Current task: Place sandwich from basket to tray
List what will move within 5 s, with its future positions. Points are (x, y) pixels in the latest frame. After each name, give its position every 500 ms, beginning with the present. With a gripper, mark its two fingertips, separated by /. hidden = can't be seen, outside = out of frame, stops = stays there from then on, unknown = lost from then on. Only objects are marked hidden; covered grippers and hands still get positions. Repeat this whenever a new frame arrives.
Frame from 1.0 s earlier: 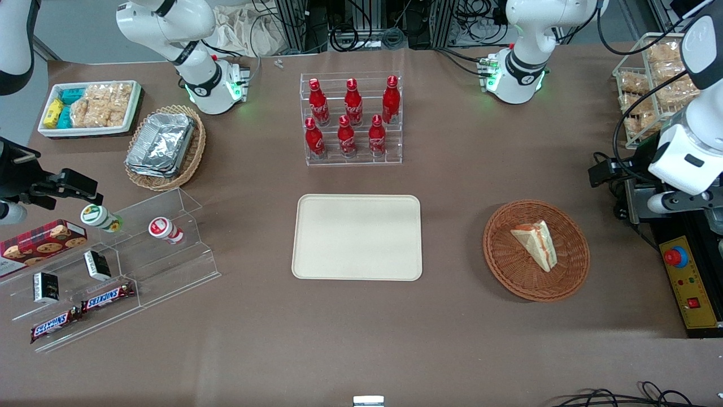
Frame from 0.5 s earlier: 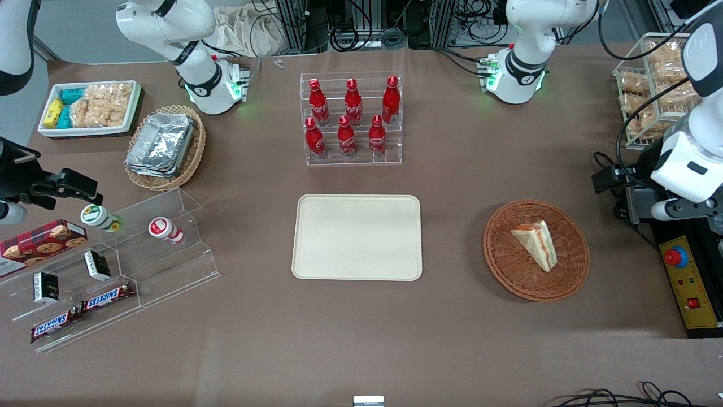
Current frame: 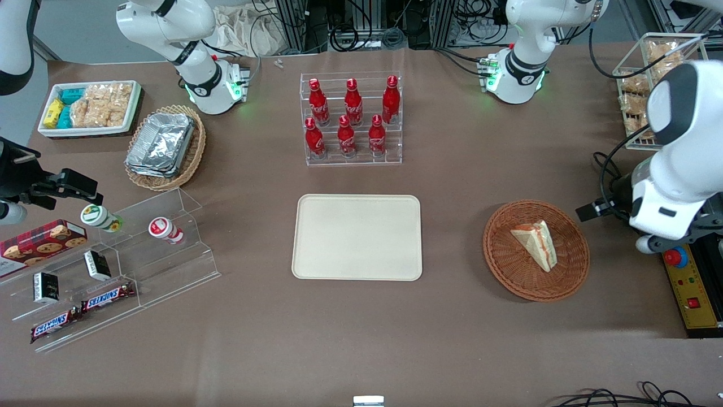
wrapped triangular sandwich: (537, 243) (537, 243) (537, 243) (537, 243) (537, 243) (537, 243) (547, 243) (558, 242) hidden hidden hidden
gripper: (585, 221)/(624, 205) (560, 242)/(588, 221) (543, 256)/(566, 235) (531, 255)/(553, 236) (527, 253)/(549, 234) (526, 251)/(546, 233) (530, 248)/(541, 239) (543, 245)/(549, 241) (594, 227)/(601, 224) (514, 205)/(522, 205) (431, 228)/(437, 228)

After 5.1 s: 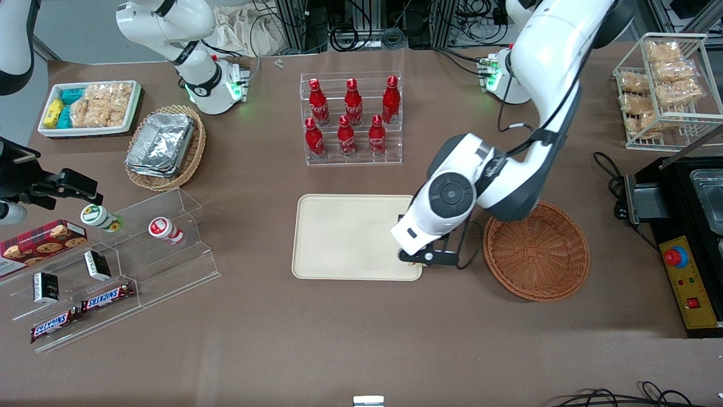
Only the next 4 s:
gripper: (417, 230)/(423, 231) (402, 230)/(408, 230) (395, 237)/(400, 238) (391, 238)/(403, 238) (392, 242)/(425, 242) (463, 233)/(501, 226) (549, 209)/(589, 197) (582, 199)/(626, 191) (605, 194)/(649, 189)

